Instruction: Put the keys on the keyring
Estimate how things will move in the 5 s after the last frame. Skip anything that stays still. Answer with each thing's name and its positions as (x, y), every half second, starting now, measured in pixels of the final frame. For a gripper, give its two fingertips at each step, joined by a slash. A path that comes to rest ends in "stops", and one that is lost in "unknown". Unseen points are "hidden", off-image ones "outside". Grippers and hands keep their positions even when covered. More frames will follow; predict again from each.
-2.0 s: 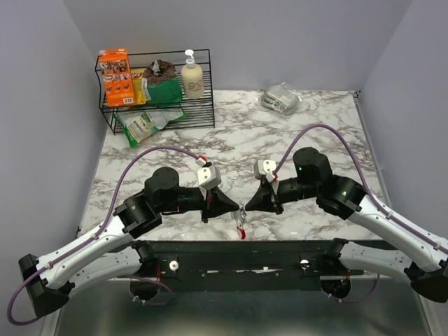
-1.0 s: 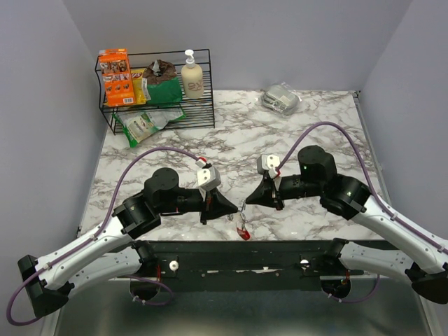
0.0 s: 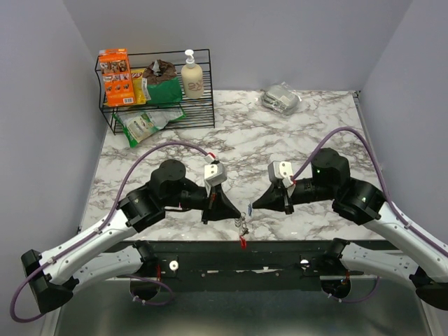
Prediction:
robot's left gripper: (241, 215)/(241, 215) (242, 210)/(242, 210) (247, 207)/(247, 207) (245, 206)/(245, 206) (245, 205)/(245, 205) (244, 207)/(244, 207) (244, 208)/(244, 208) (245, 210)/(245, 210) (246, 211)/(246, 211) (245, 212)/(245, 212) (242, 215)/(242, 215)
robot's right gripper: (252, 206)/(252, 206) (254, 211)/(254, 211) (254, 211)/(254, 211) (255, 211)/(255, 211) (255, 211)/(255, 211) (251, 207)/(251, 207) (251, 204)/(251, 204) (251, 203)/(251, 203) (251, 203)/(251, 203) (247, 203)/(247, 203) (241, 204)/(241, 204)

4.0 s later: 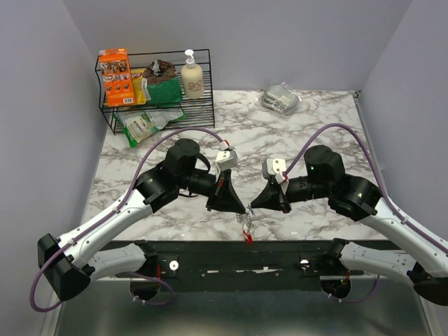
metal keyring holder with red handle: (246, 226) (244, 228) (242, 230) (240, 232) (237, 231) (236, 232) (237, 233) (236, 236) (231, 241) (229, 237) (230, 221)
key with blue tag: (251, 209) (249, 210) (248, 210) (246, 210) (244, 208) (243, 208) (242, 209) (236, 210) (233, 218) (234, 216) (232, 198)
robot's left gripper: (246, 211)/(246, 211) (245, 212)/(245, 212) (242, 215)/(242, 215) (240, 217)/(240, 217) (239, 217)/(239, 217) (238, 217)/(238, 217) (237, 218)/(237, 218) (237, 219)/(237, 219) (231, 230)/(231, 230) (233, 222)/(233, 222) (234, 196)/(234, 196)
robot's right gripper: (251, 203)/(251, 203) (247, 203)/(247, 203) (241, 204)/(241, 204) (234, 205)/(234, 205) (232, 204)/(232, 204) (232, 205)/(231, 202) (232, 206)/(227, 194) (232, 206)/(225, 189) (236, 199)/(230, 176) (250, 186)/(254, 158) (244, 182)/(245, 166)

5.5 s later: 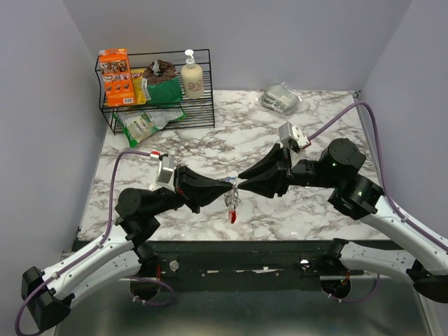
metal keyring holder with red handle: (232, 204) (233, 203) (234, 203) (235, 203) (234, 204) (236, 205) (237, 206) (238, 205) (237, 198) (238, 195) (238, 193)
key with blue tag: (229, 179) (229, 180) (229, 180) (230, 181) (229, 187) (230, 195) (232, 200) (231, 195) (233, 189) (234, 184) (233, 185)
robot's left gripper: (232, 184)/(232, 184) (233, 184)/(233, 184) (232, 185)/(232, 185) (232, 186)/(232, 186) (230, 185)/(231, 189) (214, 179)/(220, 195) (221, 180)/(226, 195) (223, 179)/(227, 194) (227, 177)/(230, 187) (230, 177)/(233, 185) (234, 178)/(234, 179)
robot's right gripper: (238, 184)/(238, 175) (234, 182)/(234, 180) (233, 185)/(233, 181) (234, 184)/(234, 184) (235, 185)/(235, 185) (235, 186)/(235, 186) (236, 188)/(236, 188) (238, 186)/(238, 186) (238, 178)/(238, 178) stops

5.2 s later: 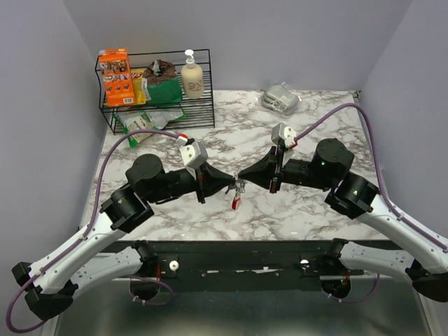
metal keyring holder with red handle: (238, 193) (245, 193) (249, 196) (240, 203) (242, 205) (245, 218) (250, 226) (251, 231) stops
key with blue tag: (233, 186) (241, 188) (248, 196) (238, 203) (238, 203) (243, 206) (254, 206) (252, 217) stops
robot's left gripper: (235, 179)/(235, 179) (238, 181)/(238, 181) (243, 184)/(243, 184) (241, 189)/(241, 189) (239, 194)/(239, 194) (243, 200)/(243, 200) (251, 201)/(251, 201) (251, 199)/(258, 205) (248, 187)/(260, 197) (220, 164)/(236, 170) (176, 157)/(198, 158)
robot's right gripper: (238, 174)/(238, 174) (238, 174)/(238, 174) (236, 172)/(236, 172) (237, 174)/(237, 174) (240, 185)/(241, 183) (247, 189)/(249, 187) (253, 188)/(255, 185) (254, 190)/(264, 180) (254, 191)/(269, 176) (256, 192)/(271, 176) (272, 180)/(291, 170)

